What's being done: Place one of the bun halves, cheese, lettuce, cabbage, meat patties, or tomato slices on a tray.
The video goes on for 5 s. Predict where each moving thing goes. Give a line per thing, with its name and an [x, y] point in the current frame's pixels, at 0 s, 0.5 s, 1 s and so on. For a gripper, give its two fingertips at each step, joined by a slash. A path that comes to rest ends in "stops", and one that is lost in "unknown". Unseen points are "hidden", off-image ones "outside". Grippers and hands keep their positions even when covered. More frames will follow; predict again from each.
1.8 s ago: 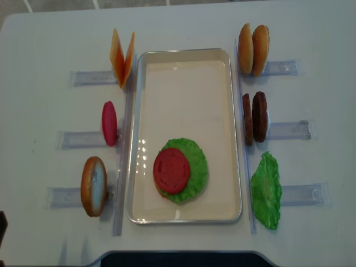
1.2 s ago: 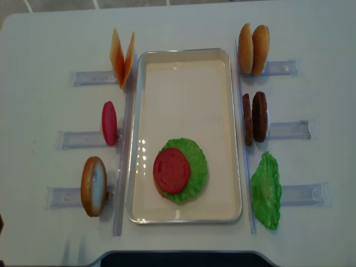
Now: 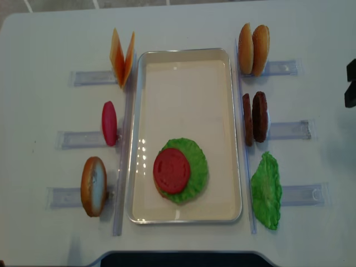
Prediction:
right gripper: [347, 106]/[355, 111] [324, 93]/[355, 98] [283, 93]/[324, 97] [250, 107]/[289, 111] [244, 104]/[282, 106] [239, 102]/[276, 102] [231, 109]/[267, 108] [230, 113]/[265, 111] [229, 117]/[263, 114] stops

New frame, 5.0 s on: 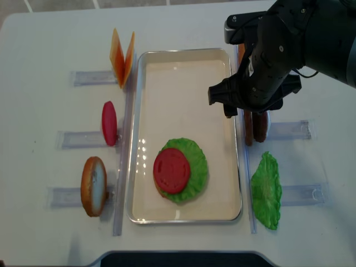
brown meat patty: [248, 120] [248, 120] [247, 120] [247, 120] [247, 121] [249, 114] [245, 103] [201, 113] [160, 130] [153, 155] [157, 162]
right gripper: [229, 117]/[262, 114] [228, 122]/[259, 117] [232, 123]/[256, 120] [236, 125]/[253, 122] [241, 126]/[251, 124] [243, 119]/[253, 116] [241, 106]/[251, 105] [201, 114]/[208, 116] [163, 129]/[167, 133] [156, 151]/[160, 155] [160, 157]/[164, 161]

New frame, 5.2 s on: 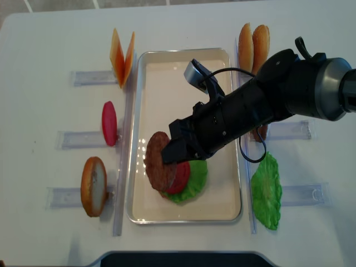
brown meat patty: [161, 161] [164, 160] [168, 158] [167, 159] [168, 167] [170, 168] [173, 168] [176, 171] stops
right gripper: [163, 156]/[167, 160] [167, 154]/[171, 158] [170, 152]/[174, 156] [170, 154]/[174, 158] [170, 160]/[174, 164] [169, 161]/[178, 165] [169, 159]/[191, 161] [185, 141]/[209, 145] [246, 107]/[265, 114] [308, 94]/[319, 108] [338, 103]/[345, 125]

